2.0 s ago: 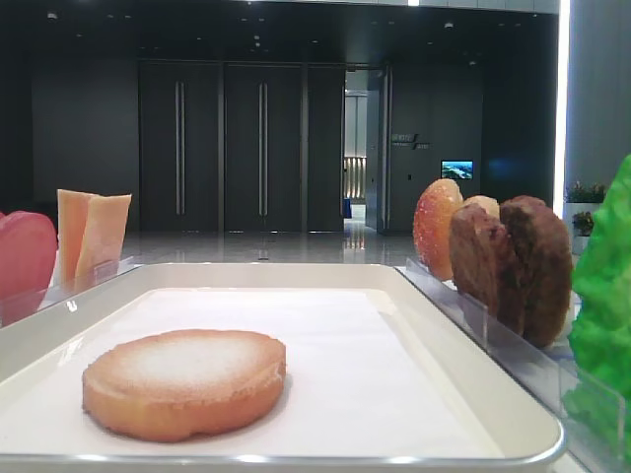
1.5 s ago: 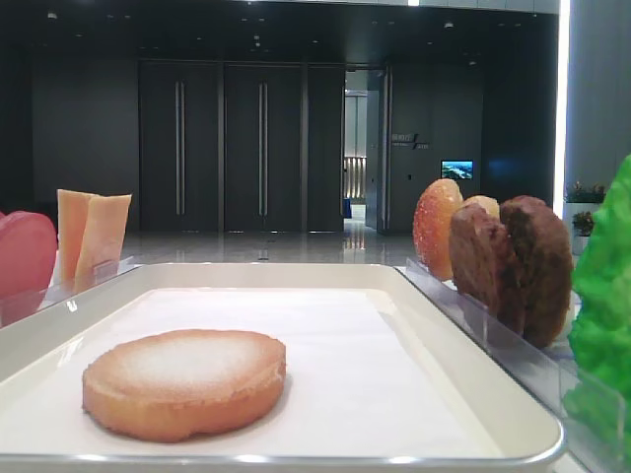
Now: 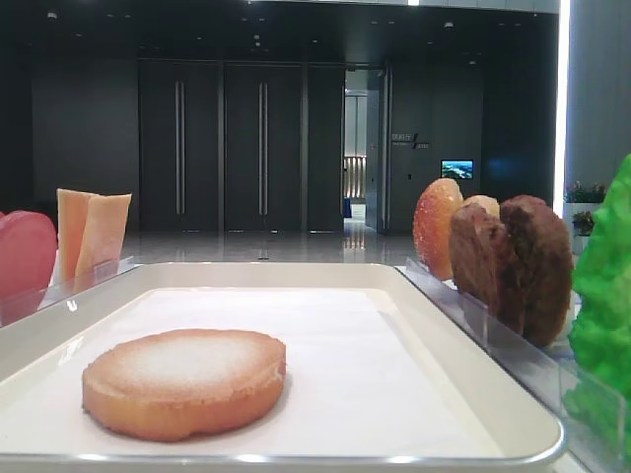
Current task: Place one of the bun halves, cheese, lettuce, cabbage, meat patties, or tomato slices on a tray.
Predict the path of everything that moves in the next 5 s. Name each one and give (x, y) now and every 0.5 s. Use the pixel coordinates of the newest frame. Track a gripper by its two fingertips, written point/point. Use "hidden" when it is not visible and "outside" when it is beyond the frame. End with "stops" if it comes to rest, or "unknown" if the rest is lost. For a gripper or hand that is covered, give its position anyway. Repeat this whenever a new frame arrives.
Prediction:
green lettuce leaf: (625, 291) (625, 291) (625, 291) (625, 291) (625, 291) (625, 291) (625, 291) (626, 292) (600, 270) (478, 162) (356, 55)
robot's right gripper: outside outside outside outside outside (614, 176)/outside outside outside outside outside outside

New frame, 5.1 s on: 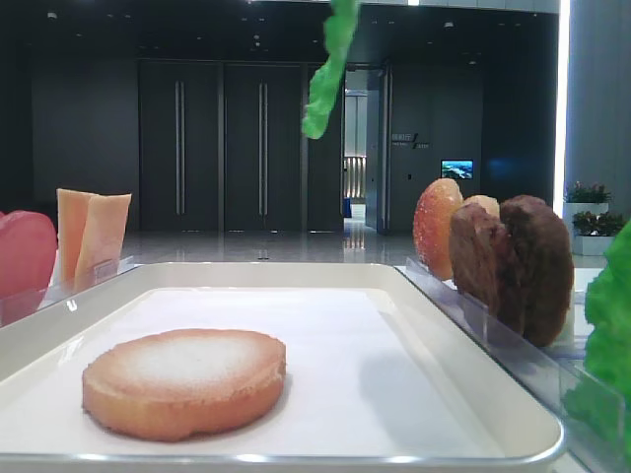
green lettuce leaf: (336, 37) (167, 94) (99, 153) (110, 214) (122, 255) (133, 294) (142, 321) (150, 329) (163, 341) (175, 353) (179, 358)
robot's right gripper: outside (174, 11)/(179, 16) (101, 108)/(107, 112) (141, 143)/(146, 147) (140, 197)/(145, 201) (181, 209)/(186, 212) (195, 248)/(200, 251) (206, 260)/(214, 263) (196, 255)/(251, 279) (221, 231)/(311, 262) (286, 128)/(370, 145)

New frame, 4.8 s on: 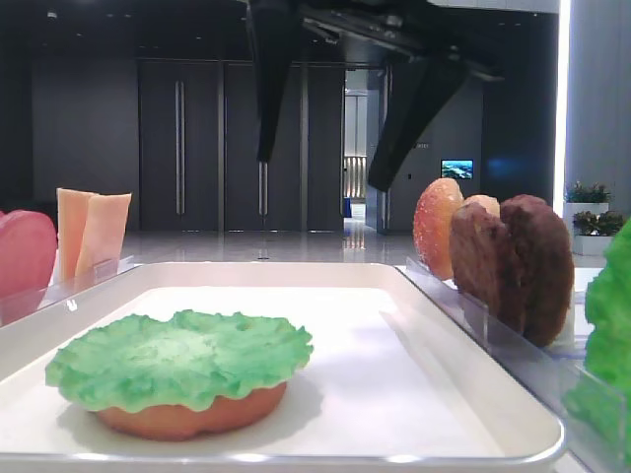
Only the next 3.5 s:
robot's right gripper: (264, 177)/(350, 197) (326, 73)/(402, 83) (508, 10)/(574, 17) outside outside stops

